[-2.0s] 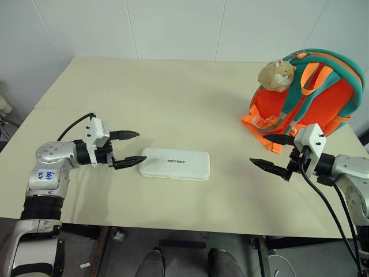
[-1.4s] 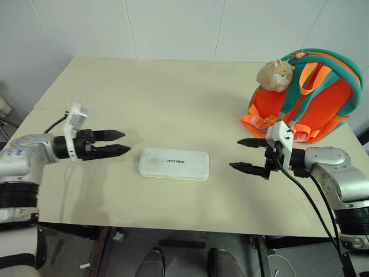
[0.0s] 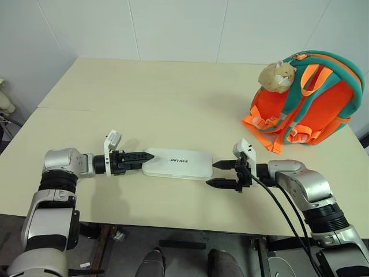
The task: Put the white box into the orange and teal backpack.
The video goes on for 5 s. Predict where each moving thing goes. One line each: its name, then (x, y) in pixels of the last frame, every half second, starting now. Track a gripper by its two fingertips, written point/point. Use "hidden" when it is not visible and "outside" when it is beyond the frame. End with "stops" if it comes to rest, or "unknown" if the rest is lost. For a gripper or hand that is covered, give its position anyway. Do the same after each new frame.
white box: (177, 164) (175, 165) (176, 165) (183, 163) (185, 161) (176, 164) (174, 164) (166, 157) (151, 145) (145, 126) (139, 107)
orange and teal backpack: (307, 97) (307, 97) (307, 97) (307, 97) (307, 97) (306, 96) (298, 94) (286, 91) (272, 97) (254, 113) (236, 128)
tan plush zipper charm: (276, 76) (276, 76) (276, 76) (276, 76) (277, 76) (277, 74) (266, 72) (252, 65) (236, 74) (217, 98) (198, 122)
left gripper: (150, 164)/(155, 157) (156, 168)/(160, 162) (163, 169)/(166, 166) (169, 168)/(172, 165) (171, 168)/(174, 166) (162, 173)/(165, 170) (161, 173)/(164, 171) (155, 167)/(157, 164) (141, 157)/(143, 155) (133, 141)/(137, 141) (126, 125)/(130, 126)
right gripper: (212, 165)/(205, 182) (217, 168)/(210, 185) (224, 169)/(216, 187) (241, 163)/(228, 180) (289, 128)/(267, 140) (305, 110)/(282, 120) (295, 101)/(273, 108) (252, 92)/(238, 97) (234, 98)/(227, 99) (226, 125)/(221, 128) (218, 152)/(215, 157)

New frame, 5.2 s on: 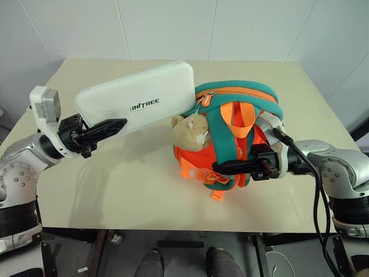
white box: (137, 99) (159, 107) (186, 118) hidden hidden hidden hidden hidden hidden hidden hidden
tan plush zipper charm: (190, 132) (192, 137) (193, 138) (191, 140) (190, 140) (190, 139) (191, 139) (191, 140) (195, 141) (191, 136) (180, 127)
left gripper: (123, 119)/(127, 121) (146, 119)/(148, 125) (175, 122)/(173, 134) (184, 121)/(185, 141) (165, 115)/(168, 141) (178, 122)/(179, 139) (190, 129)/(190, 137) (181, 124)/(182, 135) (174, 117)/(178, 144) (176, 115)/(180, 145) (170, 110)/(173, 134)
right gripper: (215, 163)/(213, 168) (220, 172)/(219, 178) (220, 174)/(220, 180) (216, 173)/(216, 179) (214, 173)/(213, 178) (213, 171)/(213, 176) (212, 170)/(212, 175) stops

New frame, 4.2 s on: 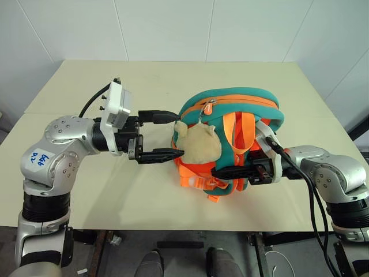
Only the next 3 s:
tan plush zipper charm: (198, 142) (187, 133) (176, 123) (150, 106) (160, 149) (164, 151) (164, 149)
left gripper: (180, 118)/(184, 152) (174, 113)/(178, 141) (167, 108)/(171, 129) (145, 93)/(150, 109) (159, 140)/(162, 151) (156, 146)/(161, 162) (137, 160)/(145, 183)
right gripper: (212, 170)/(212, 174) (212, 169)/(211, 174) (212, 169)/(211, 173) (212, 168)/(211, 173) (209, 170)/(209, 174) (216, 164)/(214, 172) (245, 153)/(240, 172)

